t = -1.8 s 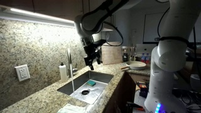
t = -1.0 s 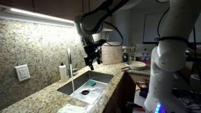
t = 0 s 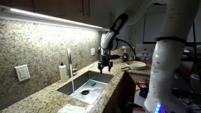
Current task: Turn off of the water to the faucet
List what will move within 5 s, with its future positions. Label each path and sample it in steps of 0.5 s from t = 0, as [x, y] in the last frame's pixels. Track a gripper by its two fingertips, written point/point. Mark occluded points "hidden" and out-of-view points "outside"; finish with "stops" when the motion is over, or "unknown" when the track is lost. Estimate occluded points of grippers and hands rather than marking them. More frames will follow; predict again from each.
gripper: [109, 71]/[102, 73] [106, 71]/[99, 72] [104, 70]/[97, 71] [96, 68]/[89, 69] [91, 63]/[86, 64] [84, 61]/[79, 60] [84, 62]/[78, 61] [85, 64]/[79, 64] [85, 64]/[79, 64] [82, 61]/[76, 61] [84, 61]/[78, 61]

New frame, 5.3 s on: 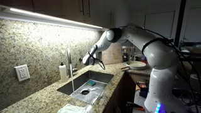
gripper: [86, 62]/[80, 62] [85, 66]/[79, 66] [84, 66]/[78, 65] [80, 64]/[74, 64] [82, 59]/[76, 58] [85, 59]/[79, 58] [86, 63]/[80, 63] [84, 65]/[79, 64] [82, 65]/[77, 64] [80, 63]/[74, 62] [77, 61]/[71, 59]

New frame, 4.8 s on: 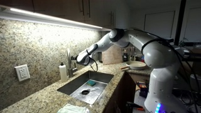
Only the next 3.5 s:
gripper: [76, 62]/[71, 60] [80, 60]/[74, 58] [86, 59]/[80, 58] [93, 63]/[86, 63] [99, 65]/[92, 66] [105, 63]/[98, 66] [105, 60]/[98, 63] [104, 59]/[98, 63]

